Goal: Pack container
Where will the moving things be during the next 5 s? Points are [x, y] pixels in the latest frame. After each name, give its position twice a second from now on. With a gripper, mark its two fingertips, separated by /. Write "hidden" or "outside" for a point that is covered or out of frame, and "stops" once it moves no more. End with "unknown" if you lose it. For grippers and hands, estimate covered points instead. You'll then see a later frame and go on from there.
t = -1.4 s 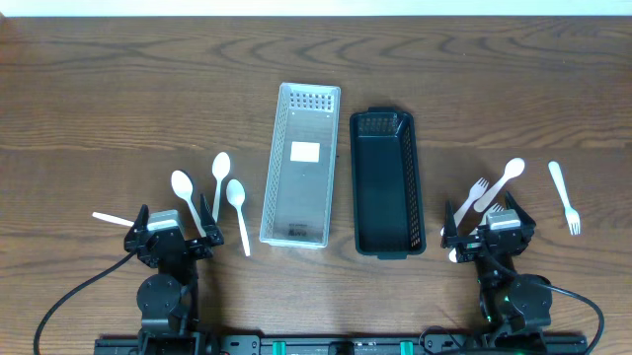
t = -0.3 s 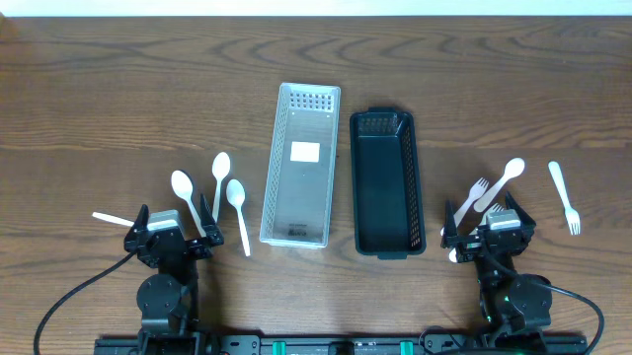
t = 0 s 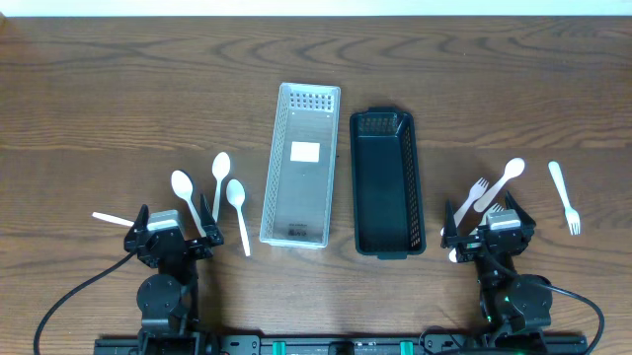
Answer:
dark green plastic bin: [386, 182] [386, 182] [386, 182] [386, 182] [385, 183] [379, 183] [375, 183] stops
robot's left gripper: [146, 206]/[200, 197] [155, 198]/[208, 189] [155, 159]/[211, 151] [213, 174]/[214, 174] [243, 189]/[244, 189] [252, 209]/[253, 209] [256, 220]/[257, 220] [261, 225]/[262, 225] [268, 227]/[269, 227] [266, 223]/[267, 223] [263, 222]/[264, 222]
robot's right gripper: [449, 202]/[505, 194] [448, 197]/[502, 193] [447, 168]/[494, 164] [448, 185]/[448, 185] [439, 201]/[439, 201] [414, 199]/[415, 199] [411, 193]/[413, 194] [410, 189]/[413, 189] [410, 189]/[413, 189] [407, 177]/[413, 177] [414, 170]/[418, 169]

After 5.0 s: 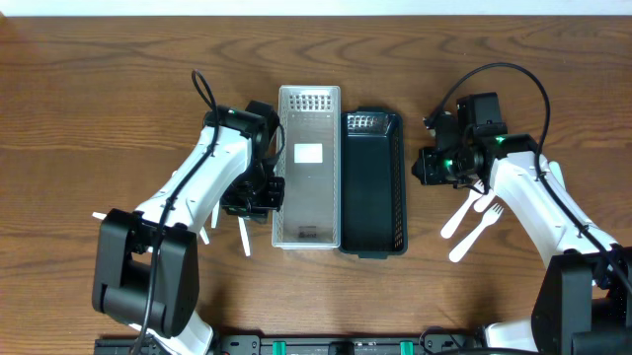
robot's left gripper: [263, 222]/[264, 222] [206, 159]/[256, 167] [192, 163]/[249, 168] stops
robot's right gripper: [414, 170]/[418, 169] [478, 132]/[531, 145] [522, 129]/[571, 162] [514, 150]/[554, 177] [494, 155]/[533, 179] [501, 160]/[522, 172] [502, 161]/[522, 173] [501, 157]/[524, 170] [499, 158]/[523, 172] [503, 162]/[514, 168] [503, 167]/[514, 174]

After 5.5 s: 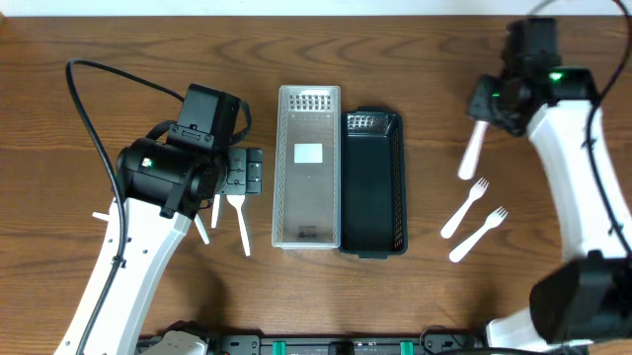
white plastic spoon: [476, 144] [415, 170] [366, 190] stops
white plastic fork: [464, 207] [464, 207] [464, 207] [464, 207] [464, 207] [464, 207] [464, 207] [461, 207] [445, 198] [388, 163] [361, 194]
robot's right gripper: [476, 104]/[491, 108] [369, 141]/[383, 141] [351, 152]/[380, 152] [477, 89]/[513, 111] [463, 173]/[492, 194] [458, 178]/[486, 200] [463, 179]/[485, 196] [468, 182]/[478, 190] [464, 168]/[473, 173] [378, 129]/[388, 131] [350, 165]/[376, 166]

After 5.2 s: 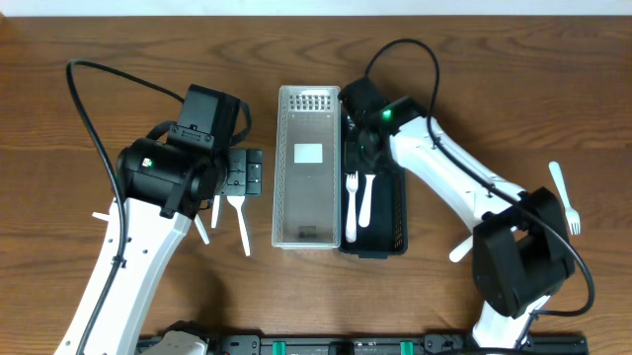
white plastic fork: [479, 234] [479, 234] [479, 234] [479, 234] [479, 234] [477, 233] [475, 232] [446, 192] [415, 172] [387, 196] [381, 203]
robot's right gripper: [354, 165]/[380, 166] [498, 113]/[533, 144] [490, 188]/[522, 218] [481, 201]/[511, 230] [478, 203]/[509, 232] [485, 205]/[502, 220] [489, 208]/[498, 216] [482, 201]/[491, 207] [399, 124]/[410, 127] [370, 165]/[386, 167] [370, 155]/[390, 156]

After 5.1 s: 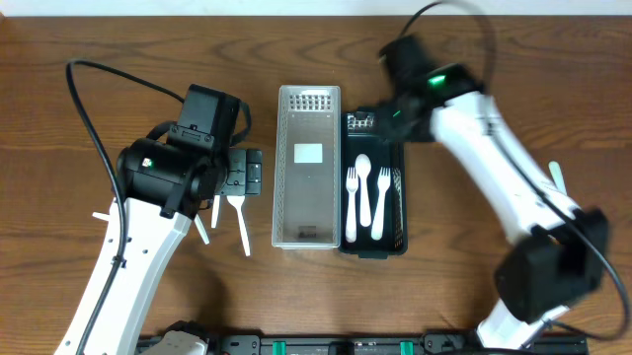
pale mint plastic fork: [565, 198] [565, 198] [565, 198] [565, 198] [565, 198] [565, 198] [565, 198] [562, 198] [560, 197] [550, 186] [476, 153]
robot's right gripper: [388, 125]/[409, 127] [539, 134]/[598, 148] [582, 168]/outside [570, 187]/[623, 187] [552, 210]/[601, 205] [546, 221]/[591, 218] [542, 220]/[582, 218] [552, 216]/[574, 215] [557, 216]/[568, 215] [564, 207]/[575, 208] [549, 130]/[560, 132]

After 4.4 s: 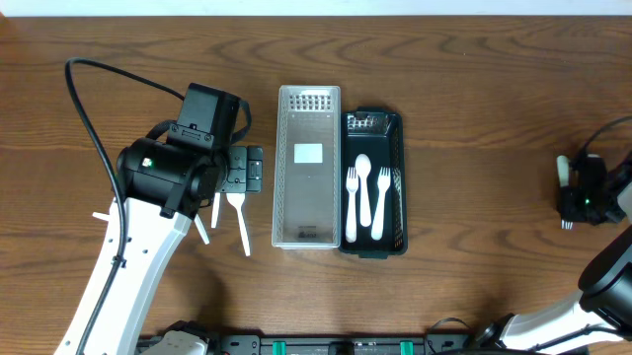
pale mint plastic fork: [565, 192] [491, 160] [417, 127] [385, 153] [376, 176] [367, 180] stops
robot's left gripper: [191, 162]/[248, 166] [191, 161]/[249, 165] [191, 161]/[249, 165] [191, 161]/[249, 165] [191, 161]/[249, 165] [191, 164]/[248, 166] [202, 188]/[251, 182] [222, 212]/[267, 206] [227, 216]/[270, 210] stops
robot's right gripper: [562, 208]/[573, 209] [566, 149]/[577, 152] [415, 126]/[426, 125] [379, 184]/[390, 184] [367, 188]/[390, 186] [401, 94]/[455, 93] [496, 118]/[548, 131] [485, 136]/[535, 148] stops

